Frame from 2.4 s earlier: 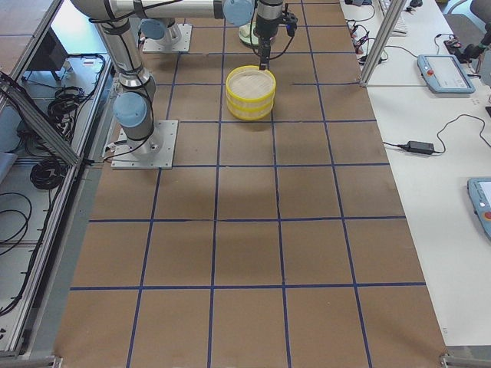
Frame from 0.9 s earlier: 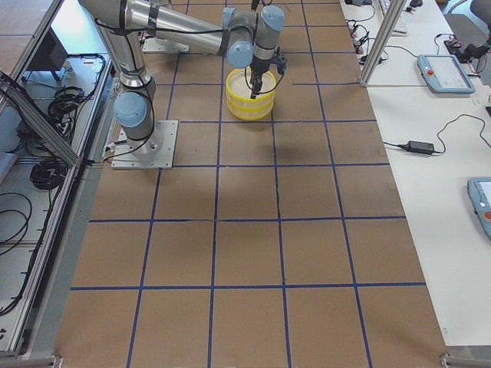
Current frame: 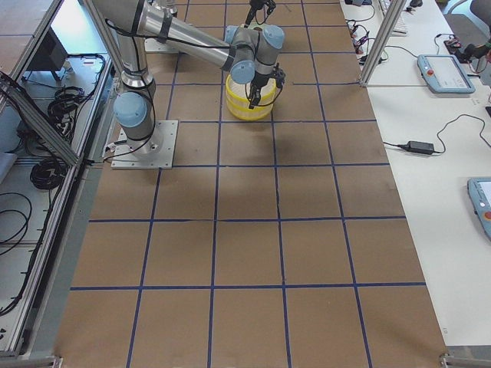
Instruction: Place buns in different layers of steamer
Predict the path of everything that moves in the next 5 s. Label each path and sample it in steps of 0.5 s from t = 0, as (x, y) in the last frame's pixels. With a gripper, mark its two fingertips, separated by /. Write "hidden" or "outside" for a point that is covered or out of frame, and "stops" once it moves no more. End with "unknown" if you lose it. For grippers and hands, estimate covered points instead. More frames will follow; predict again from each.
robot's left gripper: (248, 20)/(245, 27) (247, 22)/(244, 28) (244, 25)/(242, 29) (243, 26)/(243, 26) (247, 21)/(246, 22) (256, 25)/(256, 26) (258, 45)/(258, 45) (254, 72)/(254, 73) (252, 76)/(254, 79) (254, 68)/(257, 75) (266, 45)/(268, 53)
robot's right gripper: (251, 99)/(251, 108) (251, 103)/(251, 105) (251, 102)/(251, 103) (252, 101)/(252, 102) (257, 93)/(257, 95) (254, 100)/(255, 101) (250, 111)/(251, 112) (250, 112)/(250, 113) (251, 111)/(251, 113) (251, 111)/(251, 112) (252, 106)/(252, 107)

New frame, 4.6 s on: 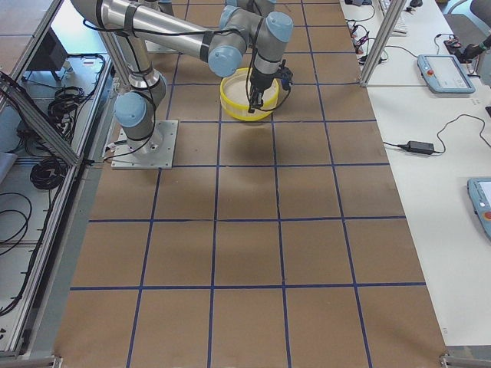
yellow steamer layer: (249, 94) (250, 90) (250, 87) (250, 84) (249, 85) stops
robot's left gripper: (255, 67)/(258, 74) (267, 42)/(269, 50) (272, 26)/(270, 34) (264, 25)/(262, 33) (259, 28)/(257, 35) (257, 27)/(257, 29) (255, 19)/(255, 20) (256, 17)/(256, 18) (257, 10)/(257, 11) stops
robot's right gripper: (251, 111)/(251, 112) (252, 105)/(252, 106) (250, 99)/(250, 100) (249, 96)/(249, 97) (248, 96)/(248, 97) (248, 99)/(248, 100) (251, 100)/(251, 101) stops

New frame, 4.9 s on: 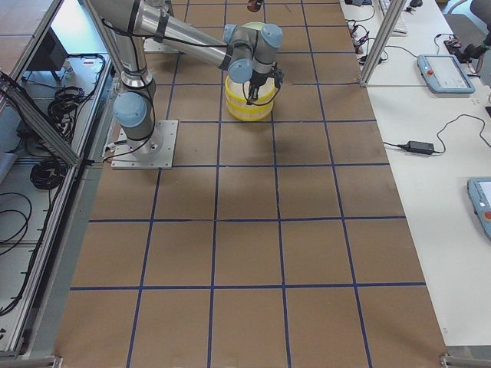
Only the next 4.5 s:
brown bun: (253, 6) hidden hidden hidden (257, 74) stops
robot's left gripper: (257, 8)/(257, 9) (257, 8)/(257, 9) (258, 19)/(258, 20) (258, 56)/(258, 56) (255, 66)/(256, 70) (259, 37)/(261, 47) (263, 2)/(263, 12) outside outside outside/(261, 0)
robot's right gripper: (249, 103)/(249, 104) (250, 100)/(250, 105) (255, 83)/(255, 97) (257, 75)/(256, 90) (257, 71)/(256, 87) (257, 67)/(256, 83) (263, 65)/(263, 80) (265, 64)/(265, 80) (264, 60)/(264, 76) (263, 59)/(263, 74)

